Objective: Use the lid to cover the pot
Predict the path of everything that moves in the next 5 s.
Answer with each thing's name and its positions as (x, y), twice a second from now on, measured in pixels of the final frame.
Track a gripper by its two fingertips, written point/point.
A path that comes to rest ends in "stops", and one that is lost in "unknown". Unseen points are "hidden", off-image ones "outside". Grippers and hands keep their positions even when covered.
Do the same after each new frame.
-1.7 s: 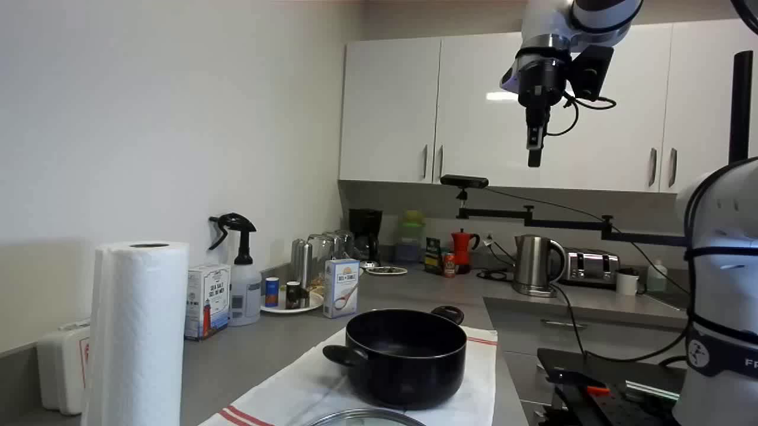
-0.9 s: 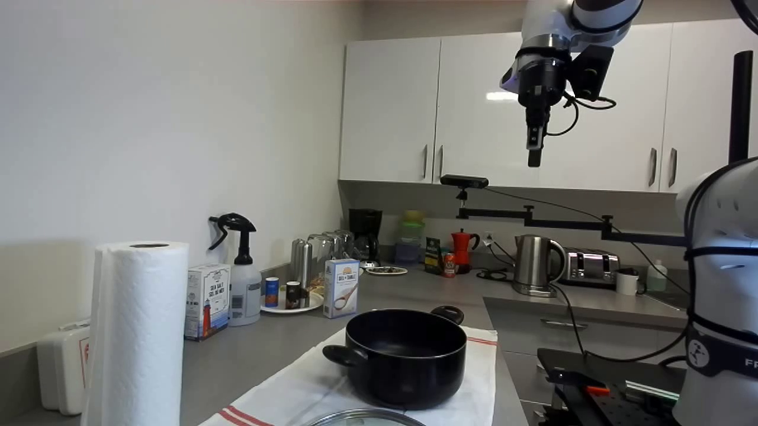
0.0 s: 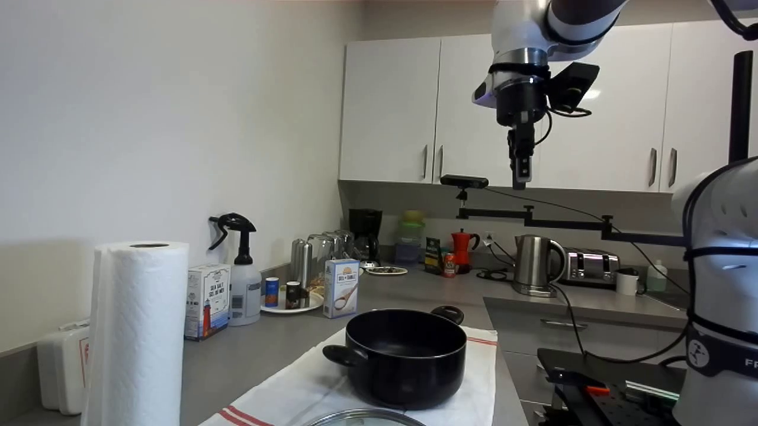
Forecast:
glass lid with black knob: (365, 425) (365, 425) (365, 425) (365, 425) (365, 425) (365, 425) (365, 425) (365, 425) (365, 425) (367, 425) (380, 424)
gripper: (518, 190)/(521, 184) (481, 232)/(492, 240) (440, 278)/(454, 301) (409, 330)/(424, 368) (383, 375)/(396, 423) (373, 409)/outside (369, 416)/outside (368, 422)/outside outside outside outside

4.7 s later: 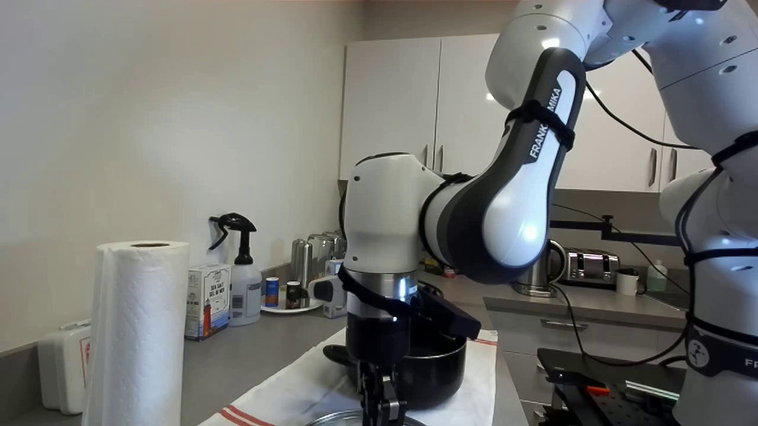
glass lid with black knob: (370, 425) (390, 423) (409, 419) (402, 358) (400, 315) (409, 301) (417, 302) (417, 308) (411, 312) (404, 315) (403, 319)
gripper: outside outside (407, 383)/(426, 406) (399, 316)/(410, 332) (402, 285)/(404, 295) (412, 277)/(411, 285) (420, 279)/(419, 286) (420, 285)/(418, 293) (414, 290)/(411, 298) (407, 293)/(403, 301) (406, 298)/(402, 306)

